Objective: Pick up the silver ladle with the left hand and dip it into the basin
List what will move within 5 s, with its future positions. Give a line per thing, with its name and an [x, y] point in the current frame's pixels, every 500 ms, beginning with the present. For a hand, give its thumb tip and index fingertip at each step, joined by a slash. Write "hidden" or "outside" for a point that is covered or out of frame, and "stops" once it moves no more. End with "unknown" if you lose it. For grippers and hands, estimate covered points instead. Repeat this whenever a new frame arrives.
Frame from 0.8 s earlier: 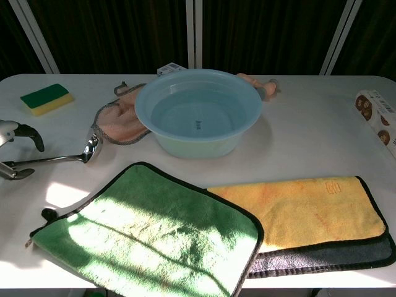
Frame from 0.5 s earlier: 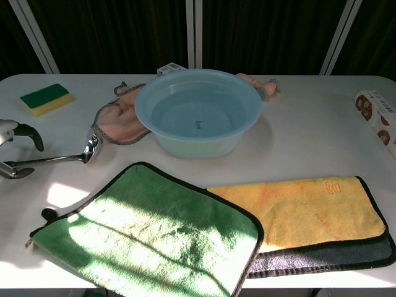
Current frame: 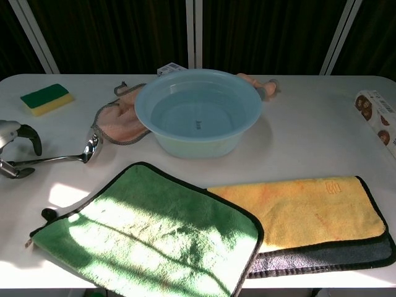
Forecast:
silver ladle: [57, 157] [57, 157] [56, 157] [58, 157] [62, 155] [68, 149] [71, 133] [76, 97] [110, 72] [147, 80] [161, 95]
left robot hand: [34, 169]/[39, 155] [38, 167]/[42, 157] [38, 163]/[40, 159] [39, 162]/[42, 158] [41, 158]/[44, 154] [42, 147]/[44, 142] [42, 130]/[44, 125] [45, 94]/[47, 88] [79, 67]/[82, 61] [119, 69]/[122, 63] [136, 81]/[139, 75]

